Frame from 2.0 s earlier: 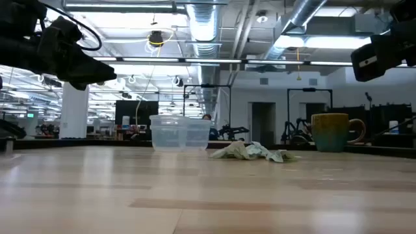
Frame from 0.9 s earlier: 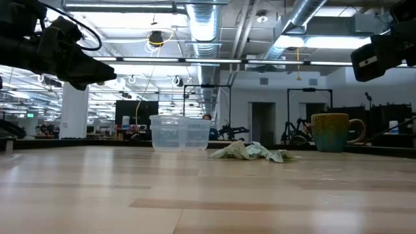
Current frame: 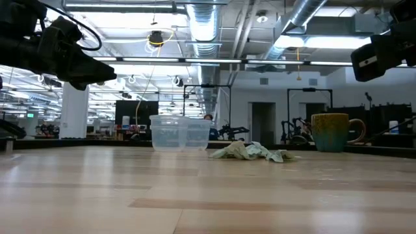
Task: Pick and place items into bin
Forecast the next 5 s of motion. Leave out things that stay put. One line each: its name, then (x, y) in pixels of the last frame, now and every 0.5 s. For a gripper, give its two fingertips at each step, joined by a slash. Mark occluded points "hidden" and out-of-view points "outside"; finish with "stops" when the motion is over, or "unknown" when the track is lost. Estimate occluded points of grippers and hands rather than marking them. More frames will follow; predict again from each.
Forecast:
robot's right gripper: (391, 32)/(374, 40) (391, 32)/(374, 40) (391, 32)/(374, 40) (375, 39)/(361, 46) (358, 42)/(348, 51) (328, 53)/(326, 60) (319, 17)/(317, 25) (276, 51)/(277, 55) (252, 89)/(252, 92) (242, 128)/(243, 128) (236, 141)/(236, 141)

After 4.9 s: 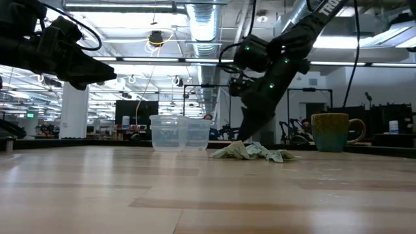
small crumpled paper wad: hidden hidden hidden hidden (203, 66) (197, 78) (195, 95) (192, 146) stops
robot's right gripper: (238, 142)/(238, 142) (244, 146)/(244, 145) (244, 157)/(244, 155) (244, 156)/(244, 156) (214, 90)/(214, 90) (197, 81)/(197, 81) (197, 105)/(197, 105) (197, 103)/(201, 104) (234, 59)/(235, 62) (262, 69)/(261, 73) (265, 119)/(264, 120)

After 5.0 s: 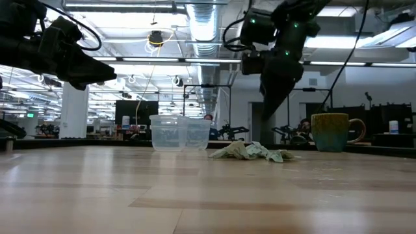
crumpled pale green paper: (259, 149) (259, 149) (258, 150) (259, 152) (243, 126) (226, 107) (216, 104) (206, 101) (201, 118) (197, 139) (196, 144)
robot's right gripper: (265, 119)/(264, 120) (264, 132)/(262, 133) (262, 145)/(260, 145) (264, 162)/(262, 162) (253, 138)/(253, 138) (213, 81)/(213, 81) (210, 71)/(210, 71) (203, 96)/(203, 96) (199, 106)/(200, 106) (203, 98)/(206, 99) (261, 65)/(262, 67)

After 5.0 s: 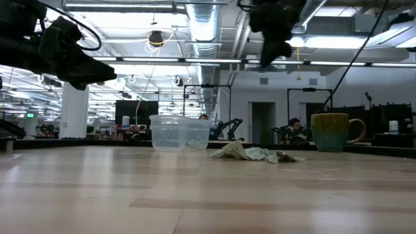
crumpled beige paper: (287, 157) (287, 157) (287, 157) (287, 157) (287, 157) (289, 155) (293, 151) (296, 150) (296, 154) (298, 157) (299, 157)
crumpled off-white paper: (273, 157) (273, 157) (273, 157) (273, 157) (273, 157) (276, 151) (282, 142) (282, 140) (275, 150) (270, 157) (270, 157)
robot's right gripper: (261, 65)/(262, 67) (294, 95)/(292, 97) (308, 141)/(303, 141) (304, 147)/(299, 146) (300, 147)/(287, 145) (295, 160)/(282, 157) (295, 161)/(288, 159) (296, 142)/(295, 142) (299, 137)/(297, 138) (298, 137)/(296, 137) (306, 163)/(301, 162)

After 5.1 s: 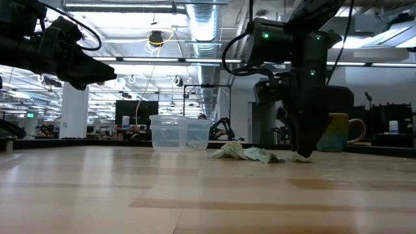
crumpled beige paper: (300, 157) (278, 127) (251, 131) (224, 136) (197, 140) stops
robot's right gripper: (309, 168)/(304, 167) (278, 127)/(278, 127) (212, 70)/(213, 71) (204, 82)/(204, 82) (194, 89)/(196, 91) (201, 88)/(203, 91) (239, 83)/(240, 87) (249, 97)/(249, 101) (268, 124)/(269, 126) (269, 127)/(270, 132) (277, 144)/(277, 147)

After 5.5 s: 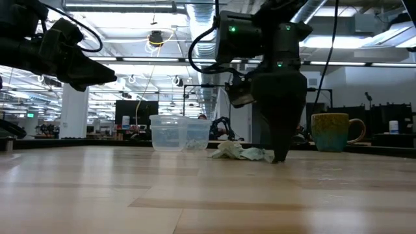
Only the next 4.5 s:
crumpled off-white paper: (272, 157) (280, 157) (294, 148) (246, 89) (202, 62) (193, 81) (189, 92) (193, 132) (194, 140) (194, 140)
robot's right gripper: (283, 160)/(283, 160) (295, 161)/(295, 161) (311, 155)/(311, 155) (254, 93)/(254, 93) (203, 62)/(203, 62) (193, 80)/(193, 80) (189, 91)/(189, 91) (194, 100)/(195, 101) (194, 97)/(197, 102) (213, 90)/(215, 94)

